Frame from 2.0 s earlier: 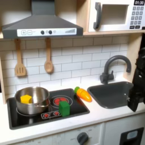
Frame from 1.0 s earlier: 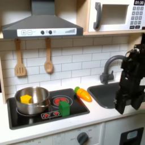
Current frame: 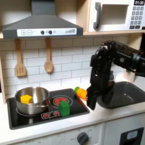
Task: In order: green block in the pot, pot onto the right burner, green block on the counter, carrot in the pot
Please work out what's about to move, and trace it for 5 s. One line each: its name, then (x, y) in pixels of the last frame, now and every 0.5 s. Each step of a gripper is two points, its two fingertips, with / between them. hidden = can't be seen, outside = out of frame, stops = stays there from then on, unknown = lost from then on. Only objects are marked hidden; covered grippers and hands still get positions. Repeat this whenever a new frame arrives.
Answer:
gripper: (93, 109)/(105, 104) (82, 107)/(93, 102) (71, 105)/(83, 101) (65, 103)/(77, 100) (63, 102)/(76, 99) (61, 102)/(73, 99) (60, 104)/(72, 101) (60, 108)/(72, 105) (58, 114)/(70, 110) (58, 114)/(70, 110) (60, 113)/(67, 111)

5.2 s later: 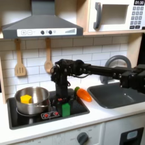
green block: (65, 109) (67, 103) (63, 88) (50, 83) (44, 87) (41, 91) (37, 98) (35, 101) stops
gripper: (61, 113)/(67, 111) (64, 107)/(70, 105) (57, 91)/(64, 89) (44, 84)/(51, 83) (36, 86)/(42, 84) (34, 92)/(41, 91) (32, 93)/(45, 90) (35, 93)/(47, 90) (43, 95)/(54, 91) (45, 93)/(56, 90) (42, 95)/(53, 92)

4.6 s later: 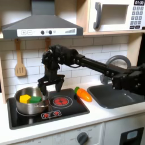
green block: (35, 101) (36, 101) (40, 102) (47, 101) (53, 101) (58, 101) (60, 101) stops
steel pot: (32, 101) (33, 101) (36, 101) (43, 101) (50, 101) (54, 101) (57, 101) stops
yellow block: (25, 100) (26, 100) (30, 101) (36, 102) (43, 102) (47, 102) (49, 101) stops
gripper: (44, 93)/(56, 90) (41, 95)/(53, 92) (47, 102)/(55, 99) (59, 99)/(60, 99) (64, 98)/(65, 98) (69, 98)/(70, 98) (71, 98)/(73, 97) (66, 95)/(77, 92) (67, 89)/(78, 85) (68, 94)/(77, 89) (63, 97)/(71, 91)

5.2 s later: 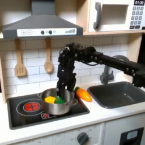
green block: (60, 101) (60, 101) (60, 101) (60, 101) (60, 101) (60, 101) (60, 101) (60, 101) (60, 101) (60, 101) (62, 91)
gripper: (61, 96)/(69, 91) (61, 96)/(68, 90) (62, 98)/(68, 92) (59, 101)/(64, 95) (58, 103)/(62, 96) (60, 102)/(63, 95) (61, 101)/(64, 95) (61, 105)/(64, 99) (60, 106)/(62, 102) (60, 104)/(62, 101) (63, 92)/(65, 89)

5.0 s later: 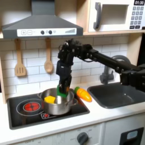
green block: (62, 91) (71, 80) (83, 75) (93, 83) (96, 89) (96, 93) (94, 96) (92, 99) (91, 101) stops
gripper: (63, 92)/(65, 89) (70, 79)/(73, 76) (82, 76)/(85, 73) (92, 83)/(96, 81) (95, 89)/(100, 87) (94, 92)/(98, 90) (93, 93)/(98, 91) (91, 95)/(100, 92) (87, 92)/(96, 88) (83, 89)/(93, 86) (78, 91)/(90, 89)

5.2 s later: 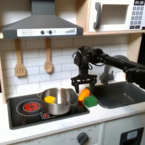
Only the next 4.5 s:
toy carrot: (85, 94) (85, 94) (85, 94) (87, 94) (88, 94) (89, 93) (90, 91) (90, 87) (89, 78) (84, 78)
gripper: (78, 92)/(90, 90) (80, 92)/(92, 91) (80, 94)/(92, 93) (82, 95)/(94, 95) (83, 96)/(94, 97) (84, 96)/(94, 96) (85, 95)/(92, 95) (87, 90)/(94, 89) (85, 80)/(93, 80) (80, 79)/(88, 79)

